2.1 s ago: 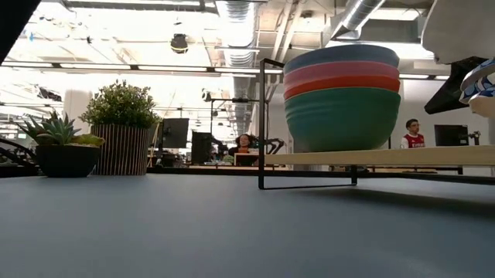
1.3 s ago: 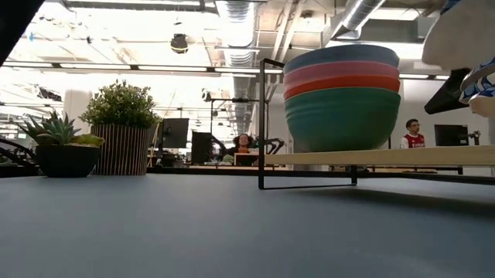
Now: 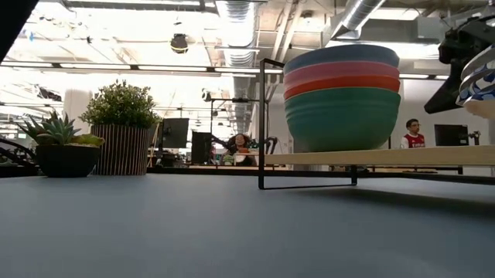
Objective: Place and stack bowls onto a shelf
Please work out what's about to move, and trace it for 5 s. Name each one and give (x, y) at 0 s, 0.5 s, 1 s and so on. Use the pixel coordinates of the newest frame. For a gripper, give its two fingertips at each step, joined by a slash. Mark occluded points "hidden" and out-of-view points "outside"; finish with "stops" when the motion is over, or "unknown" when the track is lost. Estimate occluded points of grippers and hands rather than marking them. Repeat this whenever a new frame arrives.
robot's left gripper: outside outside outside outside outside outside (92, 33)/(90, 18) (22, 37)/(29, 16) outside outside outside
robot's right gripper: (423, 107)/(424, 110) (409, 41)/(408, 46) outside outside (435, 6)/(435, 10) (413, 17)/(413, 21) (407, 24)/(406, 28) (408, 27)/(408, 31) (409, 11)/(408, 16) outside (419, 3)/(418, 7)

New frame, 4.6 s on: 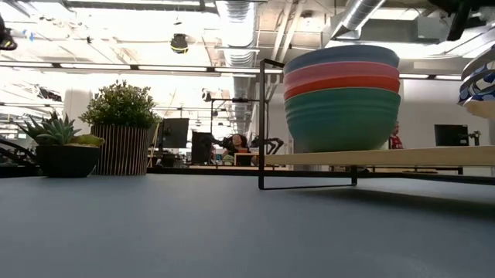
robot's left gripper: outside outside outside (103, 6)/outside (113, 32)/(100, 19) (118, 49)/(107, 37) (118, 67)/(108, 56) stops
robot's right gripper: outside (415, 14)/(414, 18) (401, 53)/(401, 57) (395, 69)/(395, 73) (395, 73)/(394, 76) (394, 78)/(394, 81) stops

